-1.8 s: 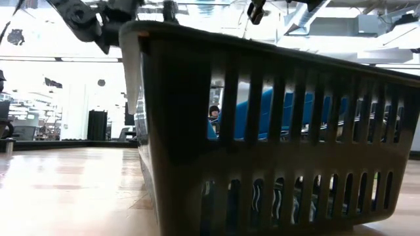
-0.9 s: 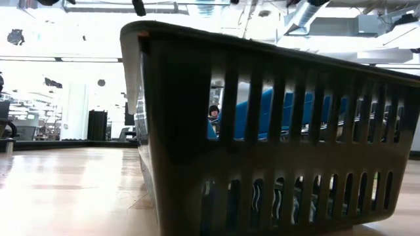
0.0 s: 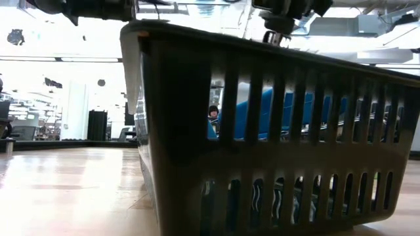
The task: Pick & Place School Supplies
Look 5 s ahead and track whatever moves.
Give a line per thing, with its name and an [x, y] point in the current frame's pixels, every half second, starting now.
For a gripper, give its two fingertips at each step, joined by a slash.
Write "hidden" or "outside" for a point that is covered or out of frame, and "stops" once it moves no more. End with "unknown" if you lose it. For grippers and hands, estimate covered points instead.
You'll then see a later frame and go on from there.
dark slotted plastic basket: hidden hidden hidden hidden [16, 139] [48, 140] [56, 140] stops
left gripper: [172, 36]/[165, 36] [80, 45]/[94, 45] outside outside [23, 143]/[36, 143] [116, 126]/[124, 123] [183, 58]/[179, 58] [190, 35]/[183, 35] stops
right gripper: [243, 66]/[249, 66] [244, 71]/[250, 71] [243, 73]/[250, 73] [243, 73]/[249, 73] [243, 73]/[249, 73] [243, 73]/[249, 73] [247, 73]/[255, 73] [252, 93]/[264, 93] [249, 109]/[264, 109] [244, 123]/[261, 123] [240, 135]/[259, 135]

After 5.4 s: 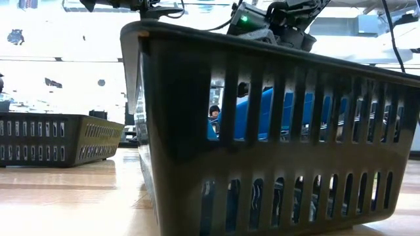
dark slotted basket with blue supplies: [270, 130] [270, 130] [270, 130] [270, 130] [270, 130] [265, 126] stops
right gripper: [240, 138]/[259, 138] [220, 118]/[240, 121] [240, 134]/[259, 134] [243, 141]/[262, 141] [243, 144]/[259, 144] [243, 144]/[259, 144] [243, 131]/[259, 131] [243, 141]/[259, 141] [247, 145]/[261, 145] [249, 147]/[262, 147] [249, 147]/[262, 147]

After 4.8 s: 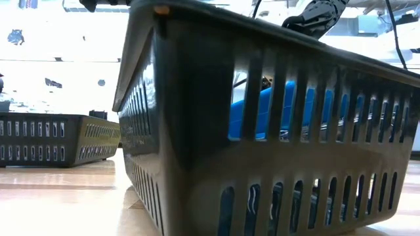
right gripper: [249, 147]/[262, 147] [249, 147]/[262, 147] [252, 149]/[265, 149] [254, 150]/[267, 150] [256, 151]/[269, 151] [255, 151]/[268, 151] [253, 151]/[266, 151] [256, 153]/[265, 153] [259, 143]/[266, 143] [276, 105]/[283, 105] [348, 125]/[358, 125]

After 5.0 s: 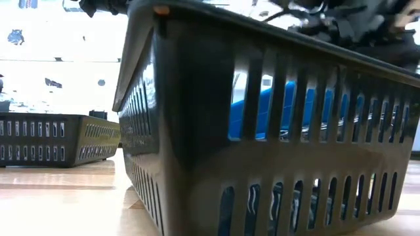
left gripper: [184, 43]/[177, 43] [184, 43]/[177, 43] [184, 43]/[177, 43] [184, 44]/[177, 44] [183, 45]/[177, 45] [183, 45]/[176, 45] [182, 46]/[176, 46] [182, 46]/[176, 46] [182, 46]/[176, 46] [182, 47]/[176, 47] [178, 58]/[172, 58]
right gripper: [348, 125]/[358, 125] [345, 121]/[354, 121] [331, 134]/[345, 134] [325, 154]/[341, 154] [332, 156]/[351, 156] [339, 159]/[360, 159] [344, 161]/[366, 161] [334, 154]/[352, 154] [290, 108]/[303, 108] [217, 76]/[227, 76] [192, 68]/[205, 68]

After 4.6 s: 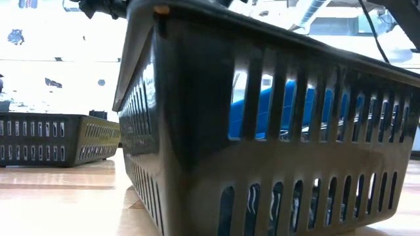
dark slotted plastic basket: [56, 140] [56, 140] [55, 139] [52, 136] [47, 136] [41, 139] stops
left gripper: [182, 47]/[176, 47] [177, 61]/[170, 61] [163, 83]/[160, 83] [141, 113]/[145, 113] [130, 134]/[141, 134] [142, 137]/[159, 137] [134, 152]/[159, 152] [141, 155]/[162, 155] [153, 151]/[167, 151] [151, 145]/[168, 145] [153, 153]/[170, 153]
right gripper: [205, 71]/[215, 71] [187, 67]/[201, 67] [177, 66]/[194, 66] outside outside [199, 36]/[209, 36] [205, 37]/[215, 37] [207, 38]/[217, 38] outside [213, 43]/[223, 43] [213, 45]/[223, 45]

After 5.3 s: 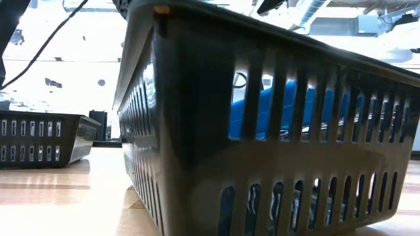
dark slotted plastic basket: [41, 139] [41, 139] [41, 139] [30, 139] [24, 139] stops
left gripper: [154, 157]/[171, 157] [154, 159]/[171, 159] [154, 159]/[171, 159] [100, 162]/[144, 161] [96, 162]/[144, 161] [116, 156]/[158, 155] [153, 146]/[181, 145] [163, 144]/[186, 144] [165, 146]/[187, 146] [167, 152]/[186, 152] [167, 156]/[184, 156]

